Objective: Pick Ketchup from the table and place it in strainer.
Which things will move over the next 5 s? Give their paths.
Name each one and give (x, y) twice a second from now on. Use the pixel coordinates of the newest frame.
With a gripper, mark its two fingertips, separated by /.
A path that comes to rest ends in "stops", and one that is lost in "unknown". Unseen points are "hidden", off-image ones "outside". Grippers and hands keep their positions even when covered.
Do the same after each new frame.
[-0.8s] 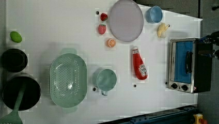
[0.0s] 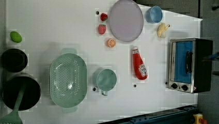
red ketchup bottle: (139, 64) (139, 64) (139, 64) (139, 64) (139, 64) (141, 63) (167, 57) (173, 52) (118, 71) (96, 77) (82, 80)
robot gripper: (203, 60)/(212, 73) (172, 66)/(182, 70) (152, 67)/(162, 66) (143, 65)/(155, 65) (135, 68)/(146, 67) (134, 69)/(145, 68) (158, 64)/(171, 64) (161, 59)/(176, 60) (105, 79)/(120, 81) (115, 75)/(129, 81) (139, 65)/(154, 76)

